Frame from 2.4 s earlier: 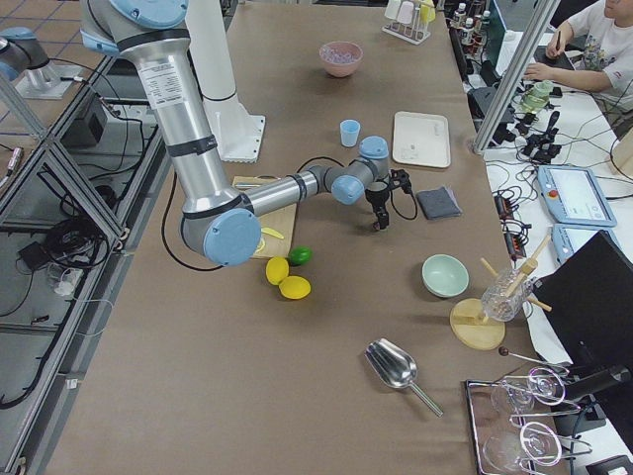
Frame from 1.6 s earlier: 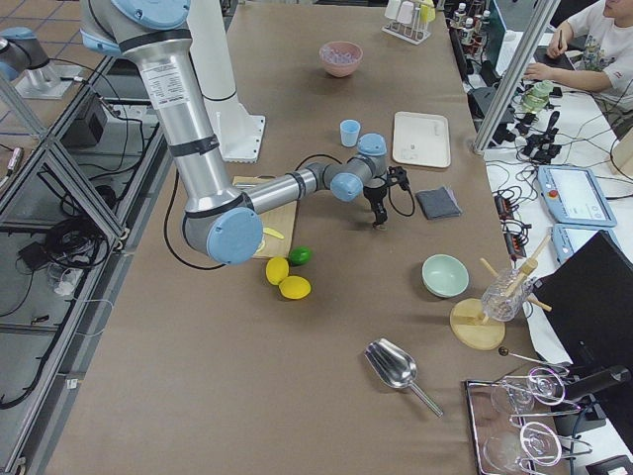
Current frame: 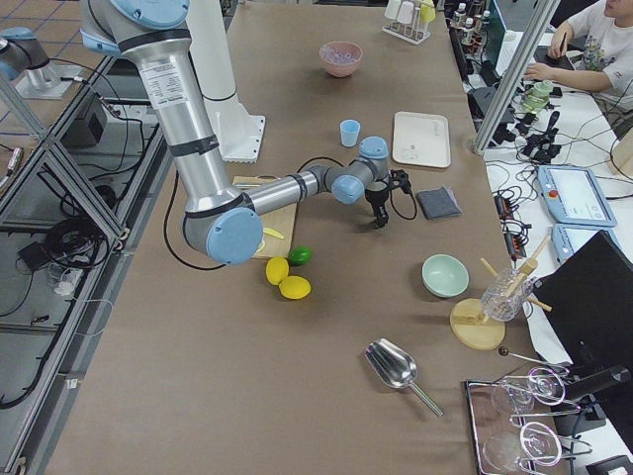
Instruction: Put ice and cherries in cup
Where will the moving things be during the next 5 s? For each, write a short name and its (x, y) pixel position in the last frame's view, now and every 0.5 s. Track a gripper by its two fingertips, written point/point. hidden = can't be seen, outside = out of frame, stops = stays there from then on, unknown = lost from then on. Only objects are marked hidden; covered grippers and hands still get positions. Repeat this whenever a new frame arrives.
small dark cherry: (380, 225) (382, 221) (386, 209) (392, 176) (398, 143) (385, 120) (373, 113) (363, 117) (353, 122) hidden hidden
robot's right gripper: (377, 216)/(382, 228) (379, 221)/(380, 225) (388, 211)/(390, 215) (400, 179)/(402, 183) (402, 136)/(404, 139) (389, 106)/(390, 109) (365, 104)/(367, 107) (355, 108)/(357, 111) (352, 114)/(354, 117) (349, 115)/(352, 120) (345, 107)/(354, 121)

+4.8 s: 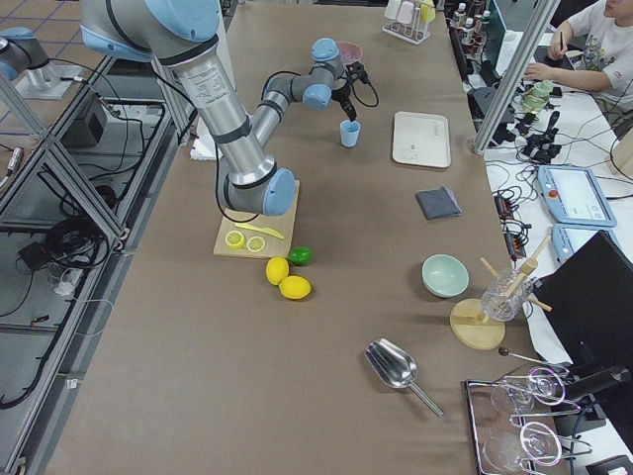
robot's left gripper: outside/(392, 2) outside/(392, 1) outside outside outside outside outside outside outside outside/(401, 5) outside/(400, 6)
robot's right gripper: (345, 109)/(353, 121) (353, 106)/(364, 122) (381, 119)/(391, 138) (398, 145)/(407, 167) (398, 175)/(405, 200) (395, 194)/(400, 220) (394, 203)/(398, 230) (392, 214)/(393, 242) (383, 235)/(381, 267) (376, 247)/(372, 279) (374, 250)/(369, 283)

